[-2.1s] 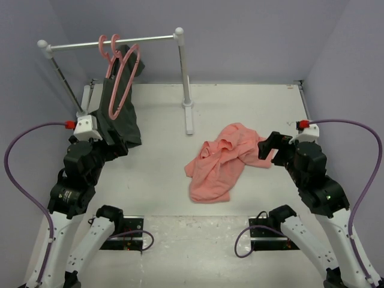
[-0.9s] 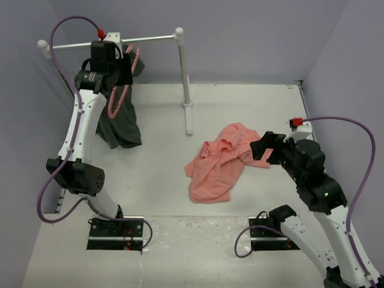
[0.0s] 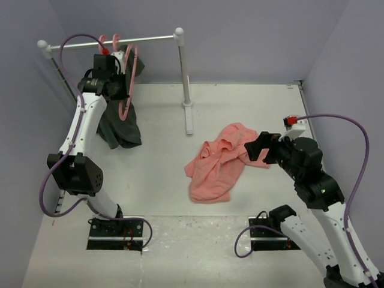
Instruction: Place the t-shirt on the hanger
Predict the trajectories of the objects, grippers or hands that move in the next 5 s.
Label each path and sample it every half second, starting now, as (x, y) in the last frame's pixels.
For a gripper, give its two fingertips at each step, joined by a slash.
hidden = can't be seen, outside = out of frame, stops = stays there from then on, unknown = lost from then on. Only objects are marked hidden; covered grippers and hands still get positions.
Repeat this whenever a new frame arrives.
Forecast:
pink plastic hanger: (127, 77) (134, 79) (156, 119) (175, 141) (187, 148) (201, 157) (206, 153) (210, 148) (211, 148) (215, 150) (222, 151)
robot's left gripper: (125, 95)/(126, 95) (129, 103)/(129, 103) (146, 146)/(146, 146) (163, 161)/(163, 161) (173, 168)/(173, 169) (186, 178)/(186, 178) (192, 173)/(192, 174) (197, 165)/(198, 165) (196, 165)/(196, 165) (198, 167)/(198, 167) (201, 166)/(201, 166)
robot's right gripper: (246, 143)/(267, 143) (232, 142)/(250, 143) (227, 147)/(238, 148) (230, 144)/(238, 145) (240, 140)/(240, 140) (245, 126)/(245, 126) (230, 125)/(230, 125) (208, 126)/(208, 125) (213, 126)/(224, 121) (224, 138)/(234, 122) (229, 147)/(233, 131)

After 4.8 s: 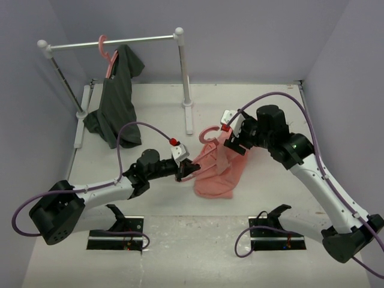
pink plastic hanger: (218, 152) (230, 148) (227, 148) (230, 142) (230, 140) (230, 140) (229, 142) (230, 141) (223, 134) (221, 134) (223, 139)
salmon pink t-shirt: (223, 161) (229, 158) (231, 160) (232, 162) (232, 162) (230, 161) (227, 158) (221, 150) (228, 146) (220, 146) (214, 152)
robot's left gripper: (200, 166)/(200, 167) (202, 158)/(202, 158) (194, 139)/(199, 154) (163, 130)/(180, 135) (191, 147)/(203, 147) (208, 156)/(210, 156) (183, 137)/(183, 137) (170, 114)/(170, 114) (194, 117)/(194, 117) (180, 110)/(198, 122) (214, 113)/(216, 127)
robot's right gripper: (228, 142)/(235, 124) (227, 150)/(228, 141) (225, 146)/(225, 145) (230, 135)/(230, 134) (228, 135)/(229, 134) (228, 129)/(228, 128) (230, 136)/(231, 135) (234, 136)/(234, 136) (217, 128)/(218, 127) (219, 129)/(219, 128) (220, 139)/(220, 138)

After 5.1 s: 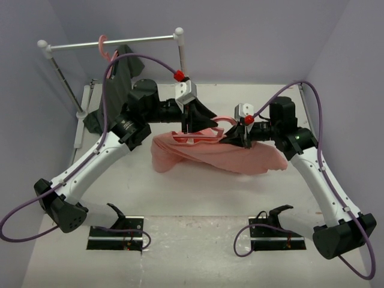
pink plastic hanger: (223, 140) (216, 133) (200, 121) (195, 117) (193, 115) (185, 107) (148, 84) (145, 110) (147, 73) (141, 64) (140, 68)
salmon pink t-shirt: (214, 152) (207, 150) (194, 142) (189, 140) (189, 136) (185, 131) (156, 125) (152, 146) (156, 124) (156, 113) (156, 113)
robot's left gripper: (217, 117)/(218, 124) (217, 113)/(217, 113) (193, 95)/(193, 96) (192, 97)/(192, 97) (182, 92)/(182, 92) (175, 85)/(176, 85) (102, 14)/(102, 14) (147, 74)/(147, 74) (146, 41)/(146, 41) (137, 32)/(137, 32) (134, 42)/(134, 42)
robot's right gripper: (220, 139)/(220, 138) (224, 140)/(230, 119) (251, 112)/(274, 105) (242, 111)/(252, 105) (260, 103)/(260, 103) (259, 96)/(263, 96) (261, 80)/(282, 83) (254, 96)/(272, 101) (247, 105)/(263, 109) stops

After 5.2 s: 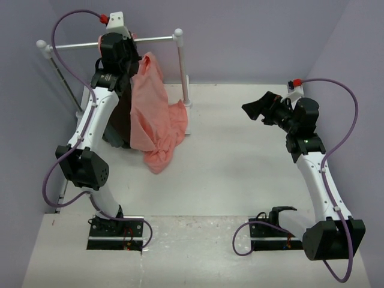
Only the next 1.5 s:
robot's left gripper: (135, 46)/(135, 46) (117, 77)/(140, 73) (91, 140)/(115, 135) (94, 147)/(117, 141)
robot's right gripper: (244, 106)/(259, 109) (241, 111)/(260, 113) (264, 133)/(289, 133) (265, 143)/(289, 142)

